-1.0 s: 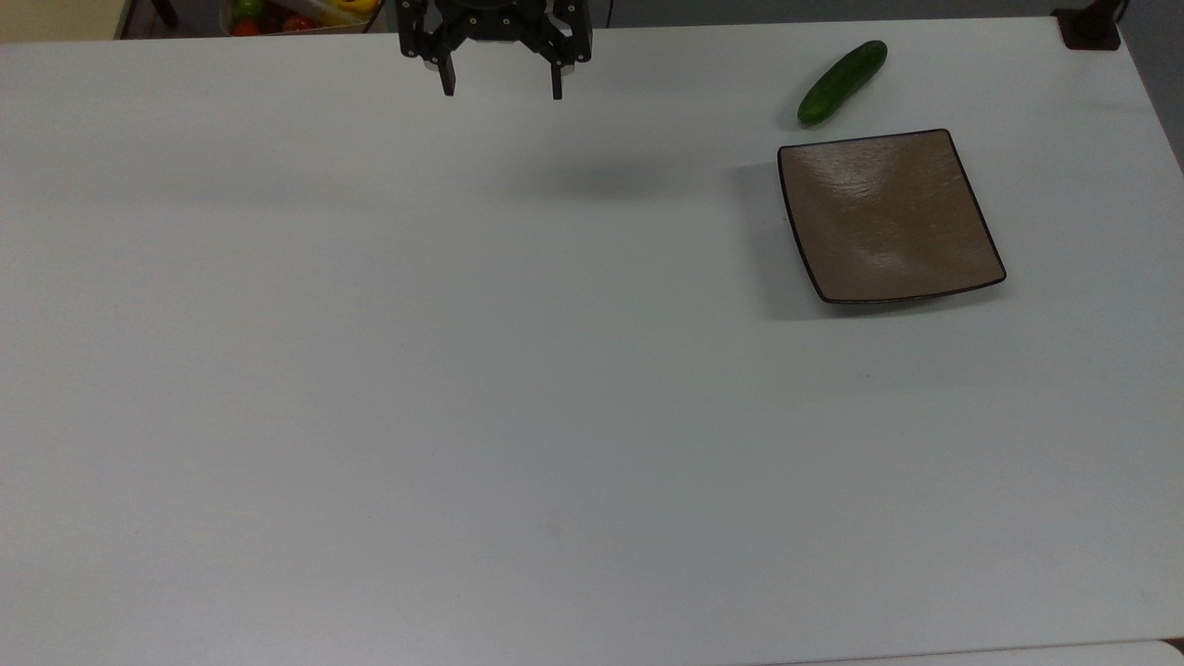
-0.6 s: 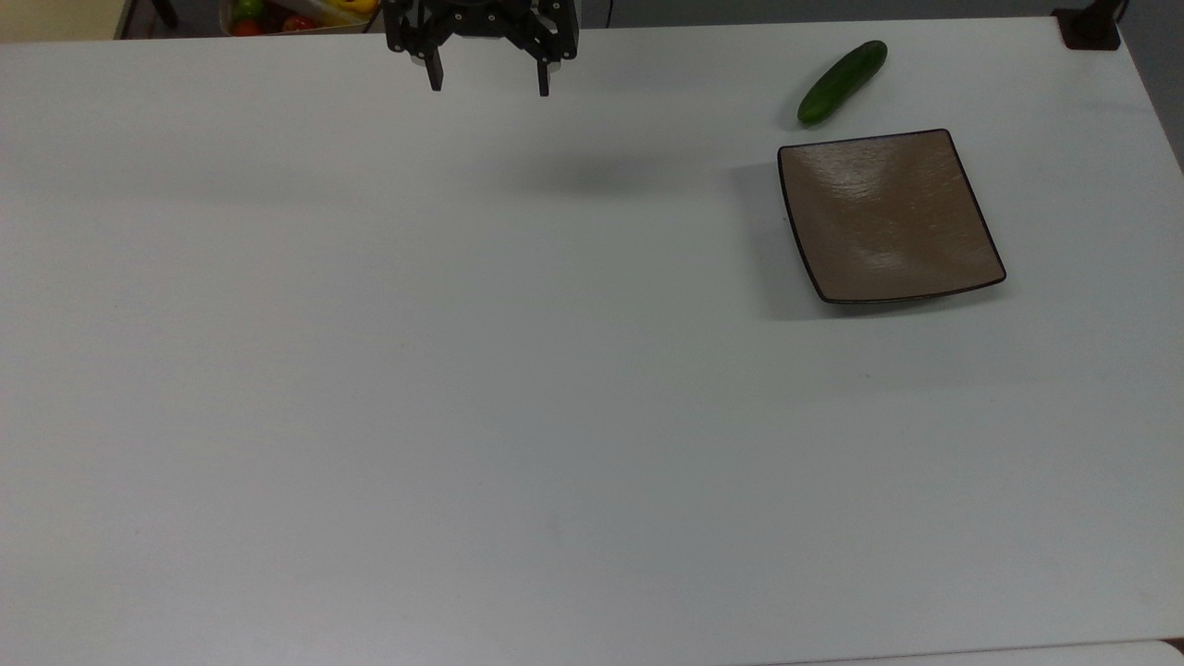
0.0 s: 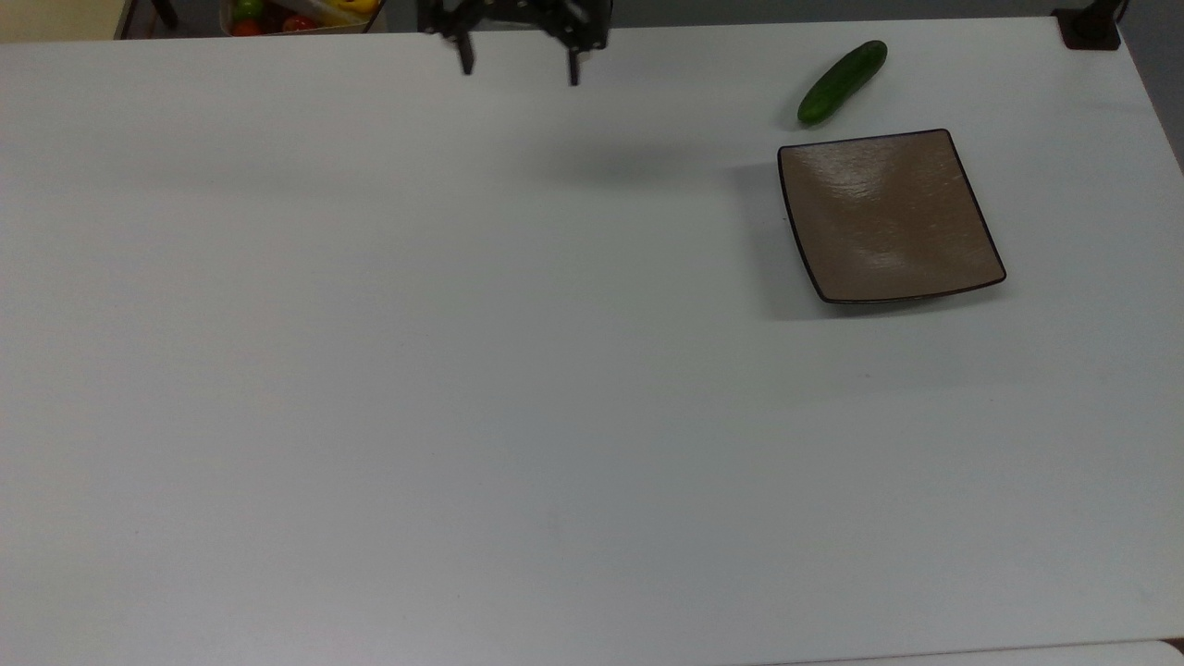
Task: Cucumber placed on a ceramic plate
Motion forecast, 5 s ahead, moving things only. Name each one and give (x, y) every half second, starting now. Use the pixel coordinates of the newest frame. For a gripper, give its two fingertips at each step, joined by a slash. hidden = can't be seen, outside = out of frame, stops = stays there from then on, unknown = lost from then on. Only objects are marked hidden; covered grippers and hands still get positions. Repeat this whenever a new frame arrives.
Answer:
green cucumber: (842, 83) (842, 83) (842, 83) (842, 83) (842, 83) (842, 83) (837, 87) (846, 89) (918, 59) (913, 124) (871, 226)
gripper: (475, 67)/(571, 77) outside/(764, 4) outside (807, 2)/(883, 10) (818, 34)/(889, 40) (815, 63)/(883, 71) (812, 76)/(874, 84) (832, 85)/(861, 90) (898, 68)/(933, 71) (897, 129)/(934, 134) (855, 178)/(934, 193)

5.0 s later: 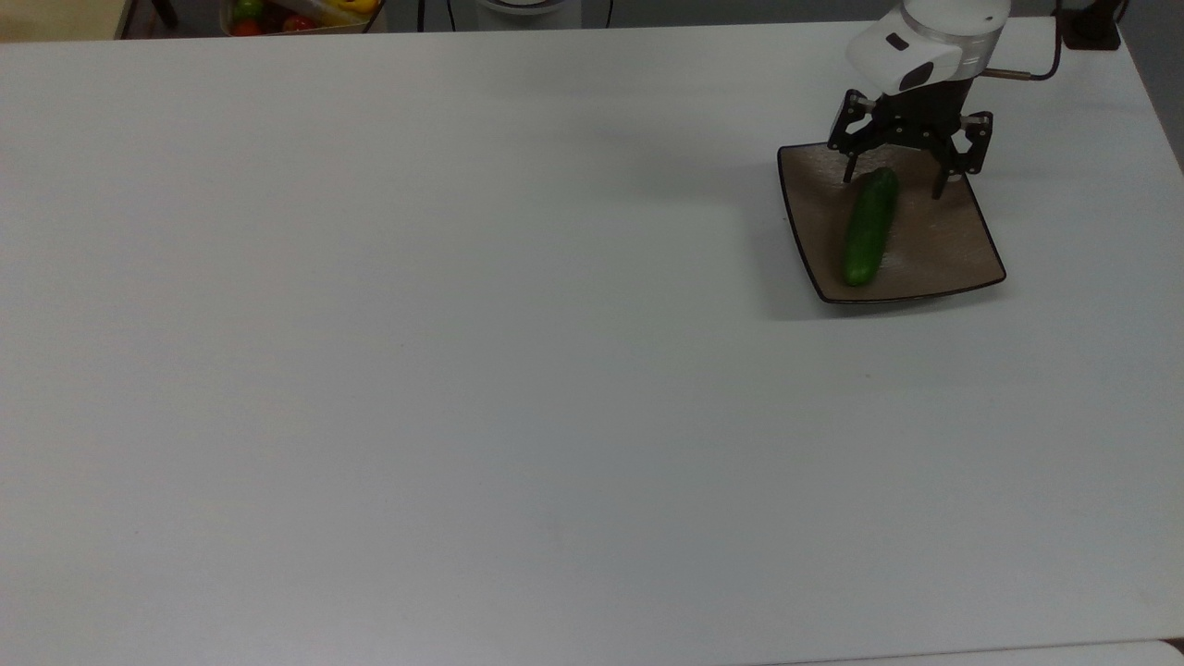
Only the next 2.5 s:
gripper: (855, 179)/(934, 193) (855, 168)/(940, 184) (762, 159)/(844, 173) (611, 131)/(702, 145) (493, 87)/(587, 101) (451, 71)/(545, 80)

